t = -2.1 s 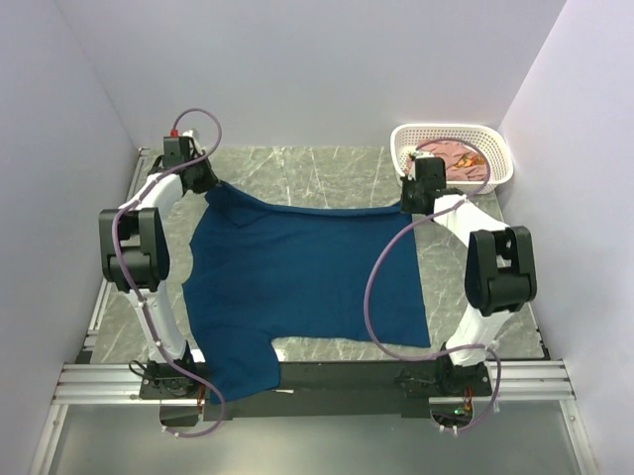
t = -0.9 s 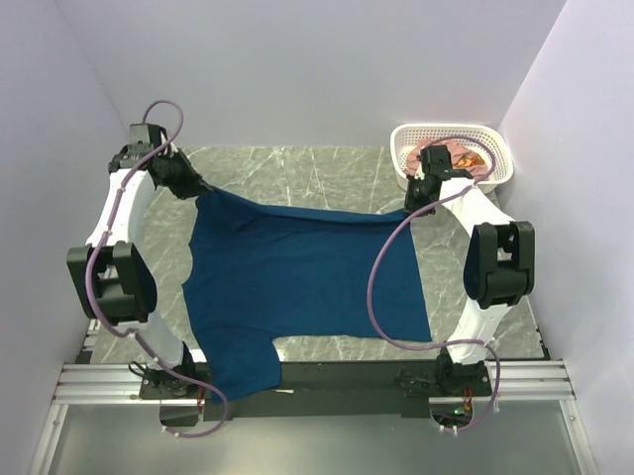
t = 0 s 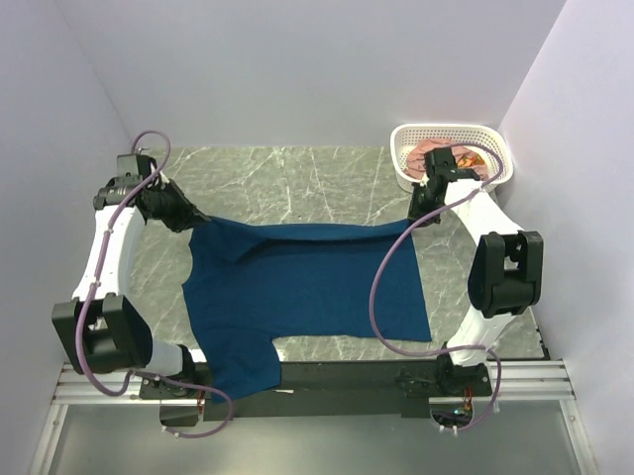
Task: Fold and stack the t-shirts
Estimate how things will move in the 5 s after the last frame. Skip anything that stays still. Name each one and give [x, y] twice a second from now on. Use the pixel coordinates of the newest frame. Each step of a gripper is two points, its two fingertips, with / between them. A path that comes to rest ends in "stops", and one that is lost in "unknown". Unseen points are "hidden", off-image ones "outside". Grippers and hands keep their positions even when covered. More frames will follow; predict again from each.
robot's left gripper: [209, 219]/[209, 219] [215, 254]/[215, 254] [215, 278]/[217, 275] [187, 267]/[203, 247] [195, 250]/[205, 238] [196, 235]/[196, 235] [190, 228]/[194, 225] [167, 216]/[193, 197] [241, 267]/[257, 266] [239, 279]/[252, 280] [231, 273]/[243, 274]
robot's right gripper: [410, 227]/[410, 227] [412, 245]/[412, 245] [407, 254]/[412, 256] [406, 231]/[416, 236] [402, 231]/[409, 235] [402, 231]/[408, 235] [403, 230]/[409, 234] [384, 217]/[395, 222] [367, 261]/[379, 262] [372, 265]/[384, 266] [374, 272]/[386, 273]

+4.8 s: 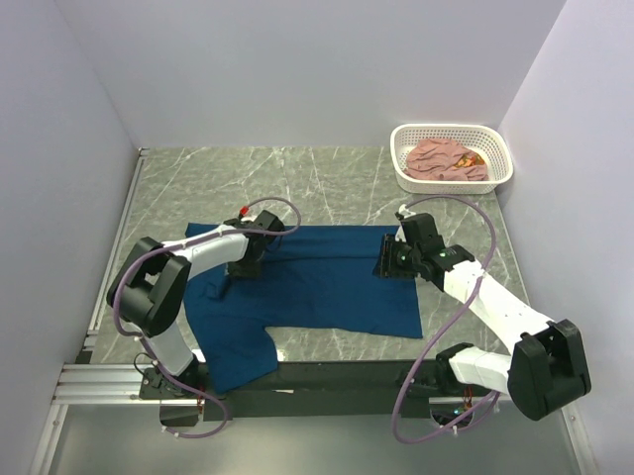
robot's left gripper: [232, 276]/[243, 277] [236, 276]/[237, 276] [249, 270]/[249, 270] [271, 283]/[273, 283] [245, 280]/[272, 270] [215, 303]/[239, 283] [218, 291]/[242, 272] [226, 292]/[248, 277] [226, 274]/[226, 274] [221, 293]/[221, 293] [203, 289]/[221, 271]
robot's right gripper: [374, 272]/[386, 272] [374, 272]/[386, 273] [375, 273]/[387, 273] [368, 274]/[379, 275] [324, 278]/[333, 278] [276, 278]/[284, 278] [264, 279]/[273, 279] [257, 285]/[263, 285] [262, 280]/[262, 280] [271, 281]/[274, 281] [308, 253]/[318, 253]

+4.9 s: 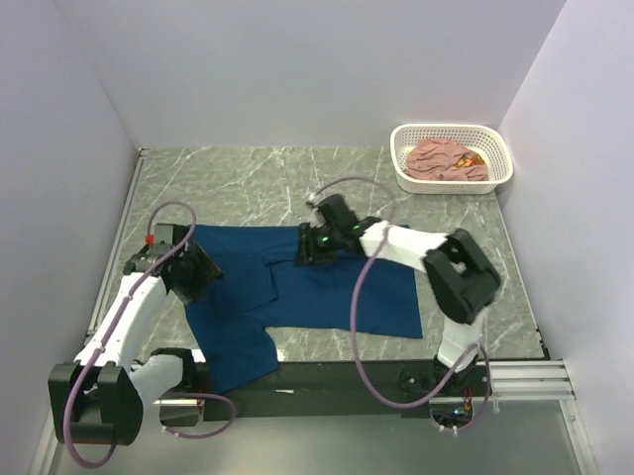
dark blue t-shirt: [290, 288] [290, 288] [284, 287] [279, 286] [278, 286] [282, 269] [283, 255] stops
robot's left gripper: [205, 294]/[222, 277] [202, 253]/[211, 246] [190, 250]/[195, 244] [178, 246]/[195, 230] [226, 252]/[245, 244] [234, 244]/[252, 236] [234, 219]/[253, 208] [176, 241]/[198, 222] [175, 281]/[192, 265] [180, 281]/[191, 272] [185, 277]/[185, 277]
robot's right gripper: [295, 263]/[305, 263] [382, 245]/[391, 249] [395, 243]/[402, 248] [387, 234]/[394, 238] [350, 247]/[358, 249] [347, 233]/[355, 235] [364, 208]/[374, 211] [377, 248]/[394, 251] [390, 280]/[406, 284] [393, 282]/[408, 286] [401, 289]/[415, 294]

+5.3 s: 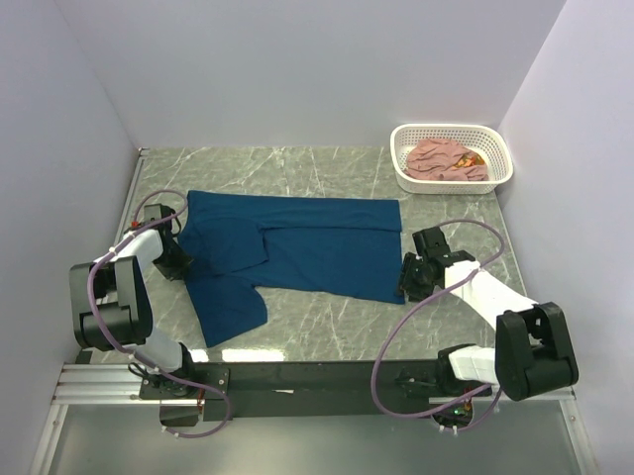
dark blue t-shirt: [283, 251] [283, 251] [283, 252] [283, 253] [282, 252] [282, 244] [284, 239] stops
robot's left gripper: [185, 277]/[185, 277] [185, 277]/[185, 277] [185, 278]/[185, 278] [181, 277]/[181, 277] [176, 262]/[176, 262] [182, 246]/[182, 246] [189, 240]/[189, 240] [189, 238]/[189, 238] [187, 236]/[187, 236] [182, 238]/[189, 231] [181, 247]/[206, 229]
robot's right gripper: [396, 293]/[408, 298] [393, 296]/[406, 300] [399, 299]/[400, 299] [405, 303]/[405, 303] [407, 277]/[407, 277] [403, 254]/[403, 254] [406, 243]/[406, 243] [405, 240]/[405, 240] [402, 237]/[402, 237] [398, 236]/[405, 238] [397, 229]/[410, 234]

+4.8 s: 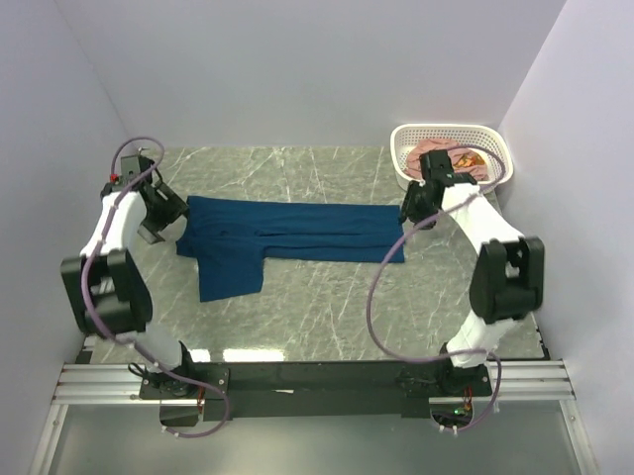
dark blue t-shirt: [284, 237] [284, 237] [284, 237] [285, 236] [287, 233] [289, 231] [289, 231] [289, 231] [290, 231] [293, 234] [298, 258]
robot's left gripper: [166, 238]/[187, 218] [213, 281]/[235, 271] [230, 291]/[235, 289] [230, 280]/[230, 280] [235, 210]/[235, 210] [233, 197]/[234, 197] [194, 217]/[220, 202] [171, 264]/[193, 240] [181, 257]/[199, 236] [187, 249]/[187, 249] [186, 286]/[186, 286]
robot's right gripper: [400, 223]/[412, 228] [391, 255]/[405, 258] [392, 272]/[406, 275] [391, 270]/[404, 273] [391, 270]/[405, 273] [390, 268]/[404, 271] [394, 251]/[410, 259] [390, 254]/[405, 268] [390, 248]/[402, 262] [400, 258]/[400, 258] [418, 281]/[418, 281]

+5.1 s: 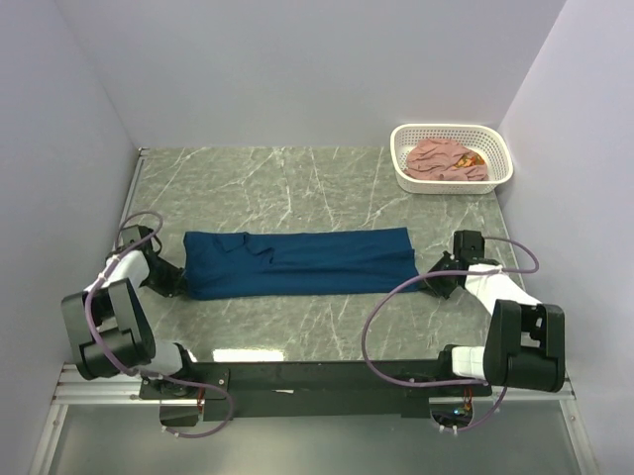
robot's left gripper: [187, 290]/[188, 289] [165, 283]/[180, 261] [196, 250]/[209, 238] [217, 239]/[227, 230] [217, 244]/[231, 232] [217, 245]/[231, 232] [219, 246]/[231, 235] [219, 247]/[231, 237] [225, 249]/[235, 241] [228, 241]/[228, 241] [227, 225]/[227, 225]
robot's right gripper: [419, 286]/[421, 288] [400, 259]/[408, 262] [338, 251]/[345, 251] [263, 257]/[268, 253] [252, 252]/[257, 247] [252, 255]/[258, 248] [254, 254]/[256, 253] [260, 245]/[260, 245] [259, 245]/[259, 245] [259, 247]/[259, 247] [262, 242]/[262, 242]

